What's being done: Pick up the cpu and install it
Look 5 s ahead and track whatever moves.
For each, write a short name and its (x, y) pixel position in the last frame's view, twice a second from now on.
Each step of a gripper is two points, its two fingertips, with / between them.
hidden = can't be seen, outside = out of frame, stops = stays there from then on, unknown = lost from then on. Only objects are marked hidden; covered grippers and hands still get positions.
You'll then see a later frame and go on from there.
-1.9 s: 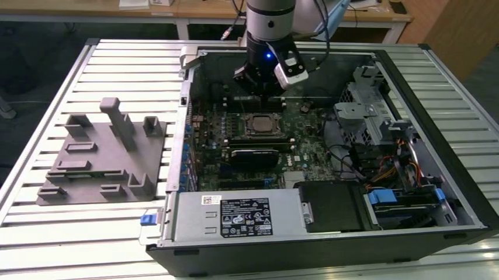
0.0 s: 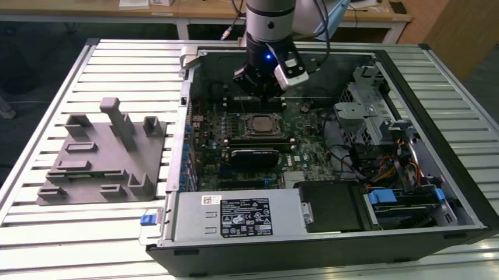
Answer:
gripper: (263, 115)/(263, 115) (261, 115)/(260, 115) (257, 115)/(257, 115) (254, 115)/(253, 115) (250, 116)/(250, 116) (247, 116)/(247, 116) (245, 116)/(244, 116) (242, 116)/(242, 116) stops

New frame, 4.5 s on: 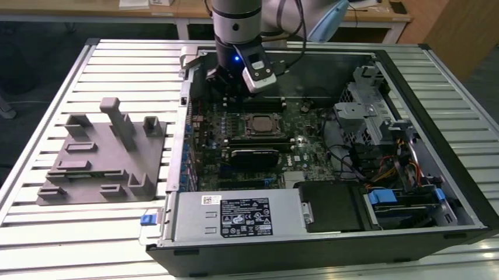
gripper: (241, 116)/(240, 116) (240, 114)/(239, 114) (238, 113)/(238, 113) (237, 111)/(237, 111) (236, 108)/(236, 108) (236, 108)/(235, 108) (235, 107)/(235, 107) (234, 105)/(234, 105) (233, 105)/(233, 105) (236, 105)/(235, 105) (240, 105)/(240, 104)

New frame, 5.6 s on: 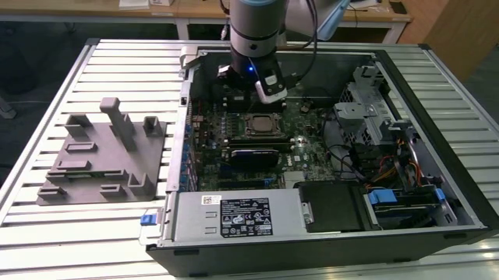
gripper: (247, 104)/(247, 104) (253, 104)/(253, 104) (256, 105)/(256, 105) (257, 105)/(257, 105) (257, 105)/(257, 105) (258, 106)/(258, 106) (261, 106)/(261, 106) (263, 108)/(263, 108) (263, 110)/(263, 110) stops

